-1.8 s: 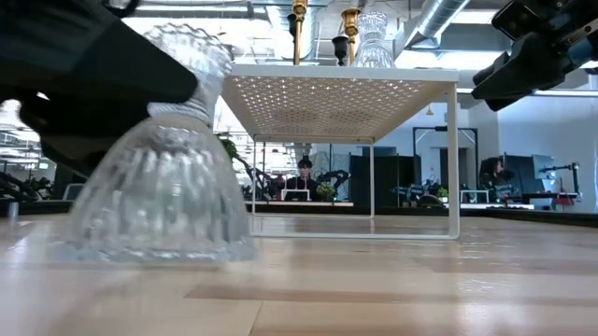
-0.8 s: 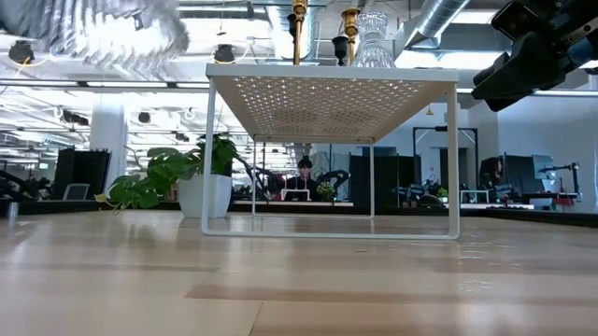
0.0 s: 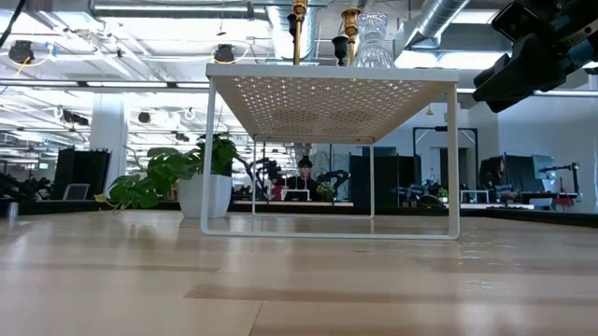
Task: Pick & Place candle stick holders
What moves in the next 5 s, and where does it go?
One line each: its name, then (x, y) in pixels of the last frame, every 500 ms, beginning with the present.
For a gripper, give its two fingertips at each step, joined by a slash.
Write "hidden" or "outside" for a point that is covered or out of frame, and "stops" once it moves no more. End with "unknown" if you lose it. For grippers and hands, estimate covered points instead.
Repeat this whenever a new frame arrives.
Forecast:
clear ribbed glass candlestick holder: hidden (304, 2) (307, 21) (299, 35) (298, 41) (300, 43) stops
robot's left gripper: outside outside (301, 7)/outside (296, 22)/(305, 11) (294, 30)/(304, 19) (296, 40)/(306, 30) (294, 43)/(308, 29) (291, 36)/(310, 15) (288, 21)/outside outside outside
robot's right gripper: (475, 97)/(475, 97) (481, 108)/(481, 108) stops

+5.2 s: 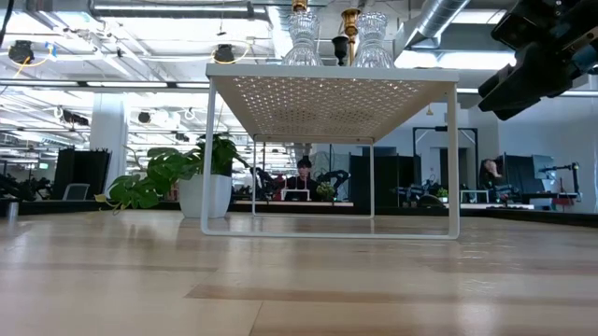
robot's right gripper: (482, 108)/(482, 108) (474, 94)/(474, 94) (518, 5)/(518, 5) outside outside outside outside (556, 12)/(556, 12) (549, 47)/(549, 47) (527, 60)/(527, 60) (510, 73)/(510, 73)

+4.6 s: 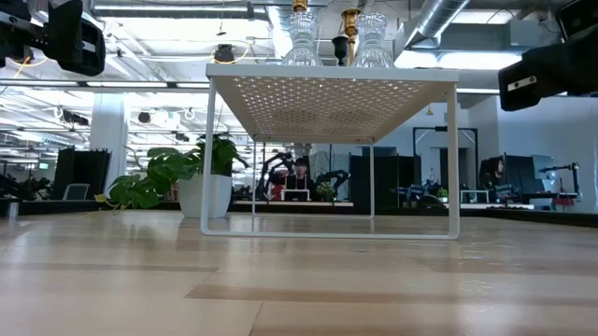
robot's left gripper: outside outside outside outside (101, 39)/(25, 7) (116, 69)/(51, 40) (115, 114)/(54, 84) (106, 148)/(43, 122) (104, 155)/(40, 130) stops
robot's right gripper: (527, 60)/(526, 60) (510, 73)/(510, 73) stops

